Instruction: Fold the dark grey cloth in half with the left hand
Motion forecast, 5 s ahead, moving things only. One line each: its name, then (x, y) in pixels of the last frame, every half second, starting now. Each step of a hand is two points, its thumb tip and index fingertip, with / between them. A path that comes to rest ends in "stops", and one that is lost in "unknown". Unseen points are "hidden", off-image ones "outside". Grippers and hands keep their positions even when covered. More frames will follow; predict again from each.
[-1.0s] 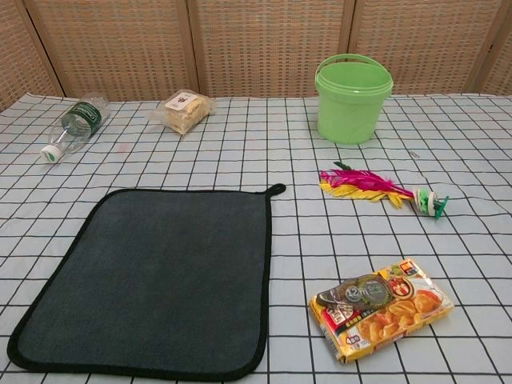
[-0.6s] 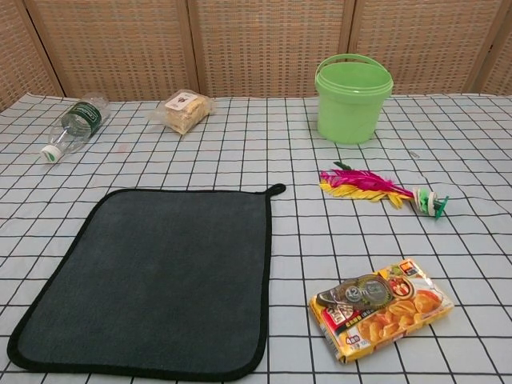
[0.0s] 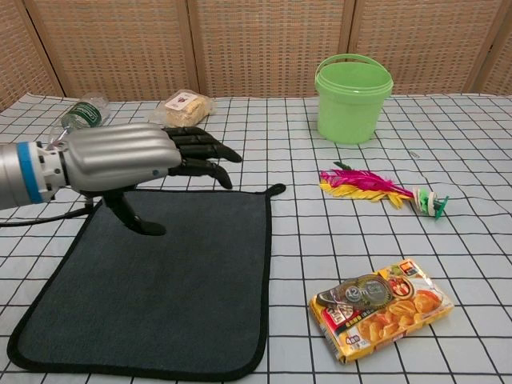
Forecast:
dark grey and yellow cloth: (158, 284) (158, 284) (158, 284) (158, 284) (158, 284) (154, 283) (137, 280) (121, 278) (110, 277) (106, 277) (104, 276)
five-fingered robot hand: (164, 230)/(230, 187) (231, 257)/(271, 247) (236, 263)/(271, 255) (247, 264)/(277, 258) (250, 266)/(262, 261) (238, 262)/(246, 257) (188, 248)/(199, 241) (122, 254)/(133, 246) (82, 260)/(94, 254) (73, 262)/(83, 255) (68, 258)/(79, 252)

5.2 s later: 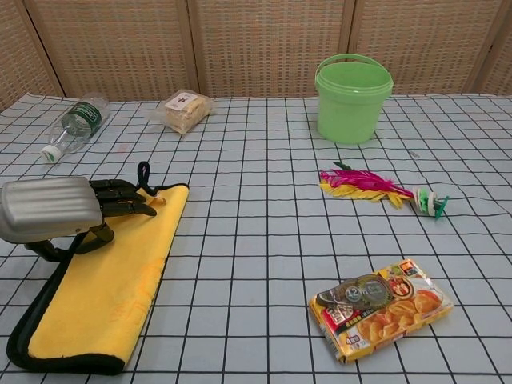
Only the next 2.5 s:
five-fingered robot hand: (66, 256)/(77, 251) (57, 254)/(68, 249) (48, 246)/(92, 221) (33, 224)/(106, 172) (3, 167)/(58, 86) outside

